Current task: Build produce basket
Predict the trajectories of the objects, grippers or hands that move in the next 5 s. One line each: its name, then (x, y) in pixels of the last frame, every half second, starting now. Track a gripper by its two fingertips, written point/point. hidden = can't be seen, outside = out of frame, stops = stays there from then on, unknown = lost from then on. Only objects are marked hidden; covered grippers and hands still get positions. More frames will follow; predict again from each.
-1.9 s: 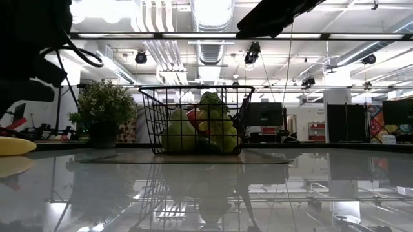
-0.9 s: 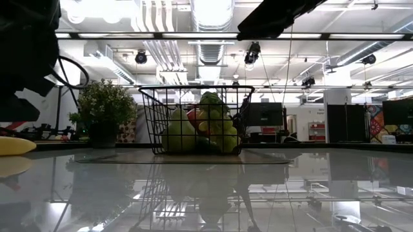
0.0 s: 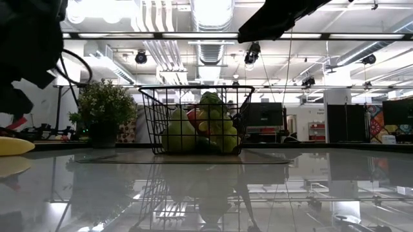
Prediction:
yellow banana: (6, 146) (8, 146) (15, 147) (18, 147) (18, 147) (34, 126) (104, 48) (146, 1) hidden hidden hidden
robot's left gripper: outside outside outside outside outside (26, 120)/(33, 123) (131, 23)/(136, 18) outside outside outside outside
robot's right gripper: (240, 31)/(238, 39) (242, 37)/(240, 44) (243, 38)/(240, 44) (244, 41)/(241, 47) (246, 45)/(242, 50) (246, 43)/(242, 49) (242, 5)/(233, 15) outside outside outside outside

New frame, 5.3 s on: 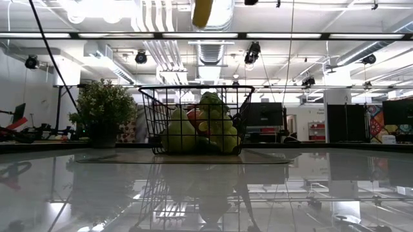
yellow banana: (203, 3) (201, 34) (187, 72) (190, 92) (188, 111) stops
robot's left gripper: outside outside outside outside outside outside (37, 86)/(56, 52) outside outside outside outside
robot's right gripper: outside outside (192, 24)/(192, 25) (192, 46)/(193, 51) (192, 33)/(197, 52) outside/(225, 11) outside outside outside/(251, 2) outside/(253, 9) (271, 4)/(257, 18)

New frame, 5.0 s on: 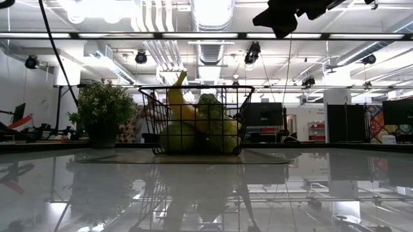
orange oval fruit: hidden (179, 8) (182, 51) (184, 86) (184, 94) (184, 94) (183, 96) hidden hidden hidden hidden
robot's left gripper: outside outside (184, 55)/(191, 55) (180, 85)/(188, 85) (179, 91)/(189, 92) (180, 92)/(190, 92) (179, 94)/(189, 93) (174, 90)/(189, 89) (177, 70)/(189, 67) (182, 97)/(182, 97) (178, 104)/(178, 104)
robot's right gripper: (271, 4)/(257, 18) (289, 4)/(273, 16) (311, 3)/(291, 17) (313, 5)/(294, 20) (313, 7)/(294, 21) (314, 8)/(294, 22) (314, 8)/(294, 22) (314, 8)/(294, 23) (313, 12)/(294, 26) (315, 18)/(296, 31) (316, 22)/(297, 36)

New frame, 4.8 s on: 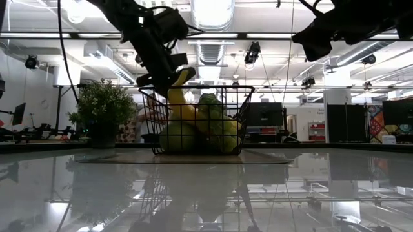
robot's left gripper: (177, 103)/(178, 103) (181, 85)/(181, 85) (156, 18)/(156, 18) (115, 24)/(114, 24) (102, 32)/(102, 31) (97, 29)/(96, 29) (100, 37)/(99, 37) (102, 46)/(101, 45) (103, 53)/(103, 53) (104, 59)/(103, 59) (105, 64)/(104, 64)
robot's right gripper: (316, 20)/(297, 34) (317, 24)/(298, 37) (313, 43)/(299, 49) (295, 45)/(289, 48) (306, 40)/(298, 42) (328, 21)/(318, 25) (341, 5)/(329, 12) (338, 11)/(326, 16) stops

